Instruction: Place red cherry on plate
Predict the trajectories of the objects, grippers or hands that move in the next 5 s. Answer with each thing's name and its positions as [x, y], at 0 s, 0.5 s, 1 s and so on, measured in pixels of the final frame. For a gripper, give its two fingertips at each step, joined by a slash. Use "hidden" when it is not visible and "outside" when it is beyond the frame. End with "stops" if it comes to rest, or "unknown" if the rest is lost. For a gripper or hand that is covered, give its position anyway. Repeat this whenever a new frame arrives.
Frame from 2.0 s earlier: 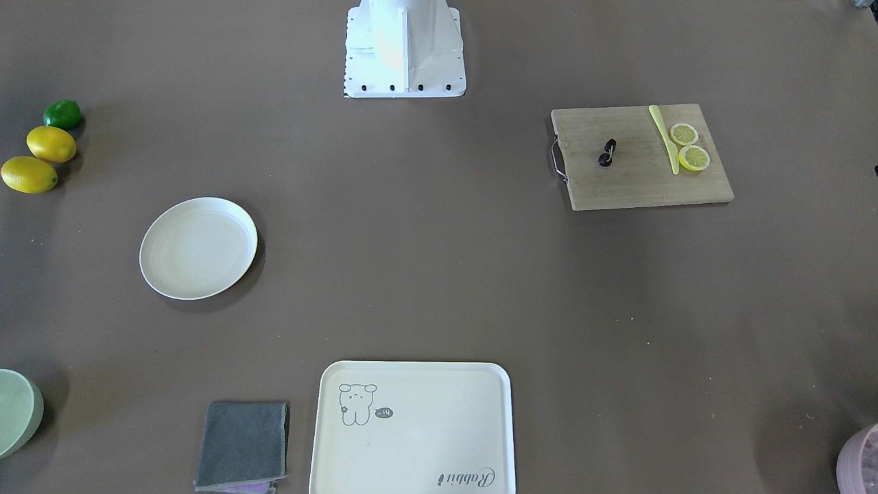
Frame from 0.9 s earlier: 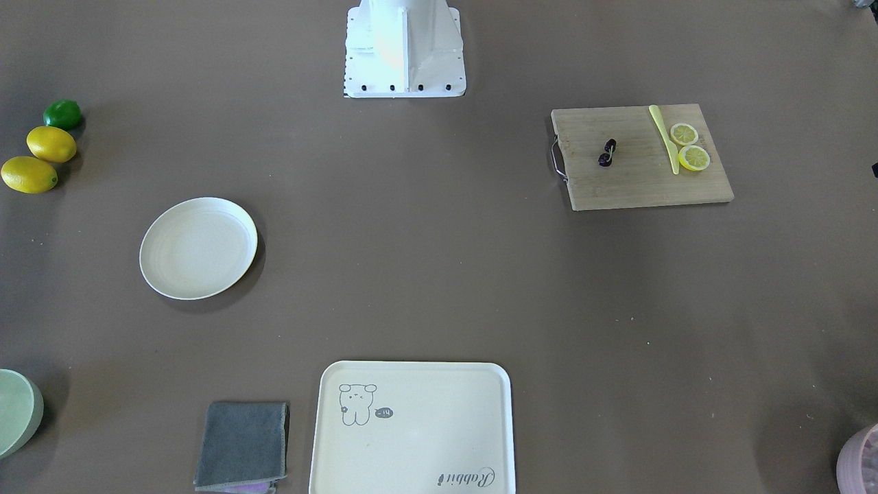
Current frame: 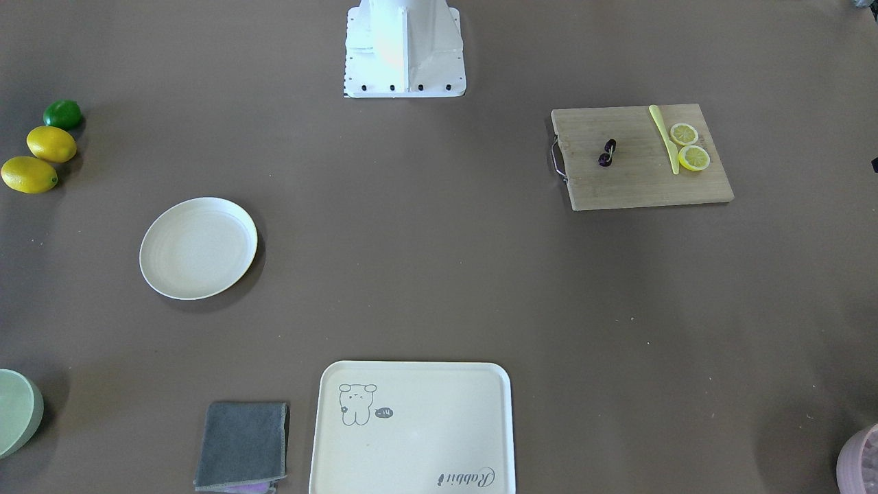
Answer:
round white plate: [199, 248] [199, 248] [199, 248] [199, 248] [199, 248] [199, 248] [198, 248] [198, 247] [244, 241] [310, 232] [357, 220]
robot's left gripper: outside/[877, 167] outside/[874, 167] outside/[874, 173] outside/[867, 174] outside/[854, 173] outside/[847, 172] outside/[842, 170] outside/[839, 171] [835, 183]/[785, 175] [745, 167]/[701, 155] [684, 157]/[644, 146]
robot's right gripper: outside outside outside outside [18, 210]/outside [117, 235]/[71, 256] [153, 247]/[110, 267] [156, 259]/[136, 267] [165, 261]/[163, 262] [247, 247]/[245, 248] [323, 222]/[321, 222]

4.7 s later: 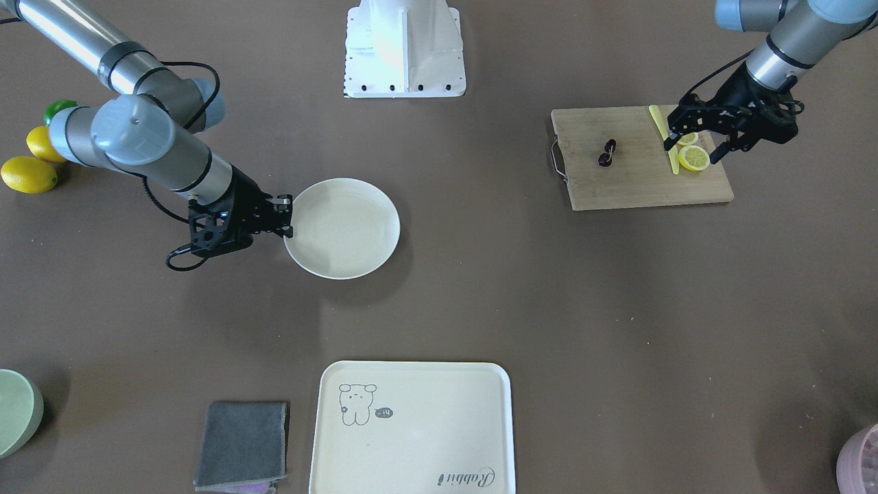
round white plate: [342, 228] [371, 213] [397, 200] [400, 196] stops
pair of dark red cherries: [608, 152] [608, 152] [608, 152] [608, 152] [607, 152] [600, 153] [551, 157] [498, 163] [432, 175] [409, 185] [413, 192]
robot's left gripper: [712, 161]/[669, 148] [663, 154]/[626, 144] [633, 149]/[600, 140] [624, 150]/[599, 143] [617, 153]/[602, 149] [613, 152]/[612, 152] [576, 152]/[575, 151] [487, 159]/[485, 158] [421, 175]/[420, 175] [419, 179]/[402, 177] [496, 185]/[447, 179]
robot's right gripper: [290, 234]/[288, 234] [336, 215]/[334, 216] [349, 205]/[347, 206] [354, 199]/[353, 200] [358, 197]/[354, 198] [371, 194]/[335, 204] [332, 205]/[289, 216] [238, 226]/[194, 238] [194, 230]/[149, 243] [189, 229]/[144, 242] [136, 235]/[89, 248]

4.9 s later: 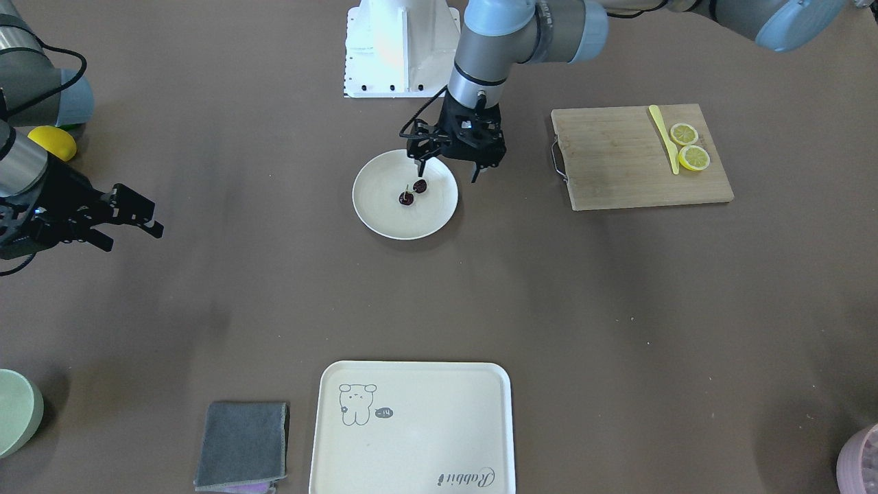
robot's left gripper: [467, 179]/[420, 173] [626, 218]/[574, 208] [817, 220]/[758, 206] outside/[861, 193] outside outside outside outside outside stops
robot's right gripper: [161, 234]/[115, 246] [37, 240]/outside outside outside outside outside outside outside outside stops

